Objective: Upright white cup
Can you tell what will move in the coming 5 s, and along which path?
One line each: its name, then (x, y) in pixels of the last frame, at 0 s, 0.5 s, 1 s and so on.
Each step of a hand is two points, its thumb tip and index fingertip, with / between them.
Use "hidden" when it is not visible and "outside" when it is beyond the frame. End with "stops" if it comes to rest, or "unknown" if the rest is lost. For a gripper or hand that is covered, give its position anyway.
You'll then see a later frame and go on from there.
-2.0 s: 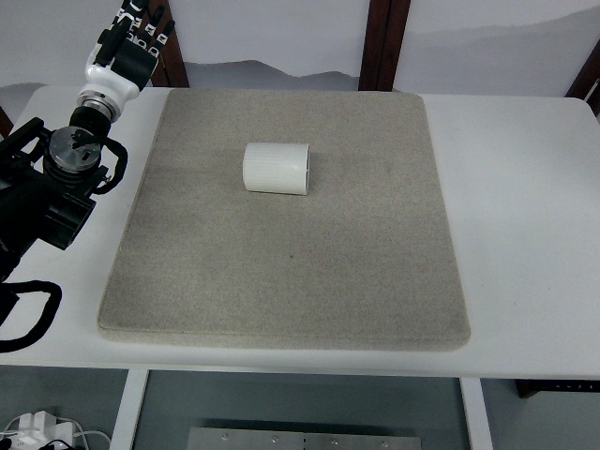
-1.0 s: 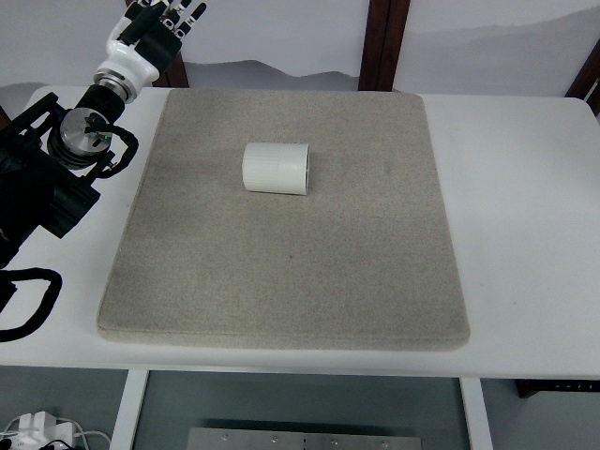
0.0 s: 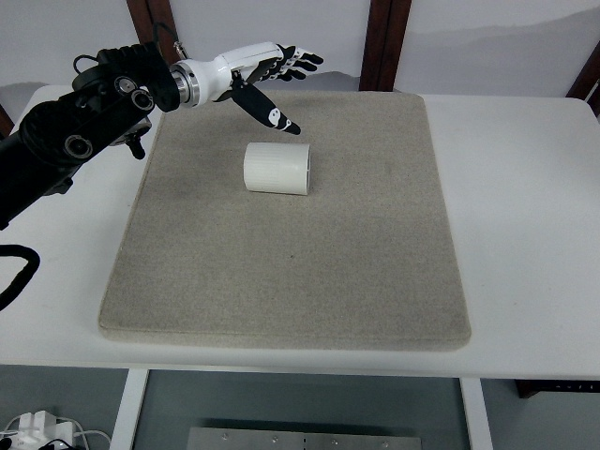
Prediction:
white cup: (277, 169) (277, 169) (277, 169) (277, 169) (277, 169) (279, 167) (283, 157) (291, 129) (279, 98) (256, 86) (235, 80)
black and white robot hand: (299, 132)/(322, 61) (275, 170)/(313, 110) (270, 182)/(306, 124) (281, 189)/(316, 133) (282, 195)/(315, 143) (286, 191)/(316, 142) (292, 182)/(320, 132) (301, 149)/(322, 96) (283, 113)/(298, 55) (256, 99)/(265, 38) (235, 90)/(234, 29)

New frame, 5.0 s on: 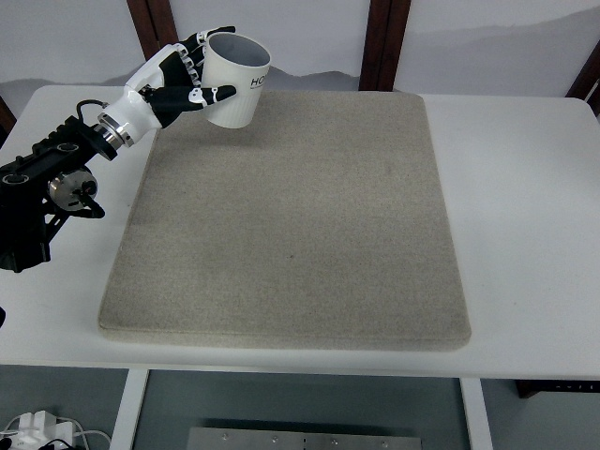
white cup: (235, 80) (237, 101) (243, 111) (246, 125) (247, 137) (245, 138) (232, 153) stops
black and white robot hand: (235, 90)/(234, 29) (242, 110)/(234, 56) (249, 121)/(240, 67) (253, 134)/(245, 81) (254, 146)/(247, 94) (252, 146)/(245, 93) (253, 146)/(241, 85) (254, 138)/(241, 76) (236, 98)/(222, 35) (210, 40)/(193, 0) (162, 12)/(138, 0)

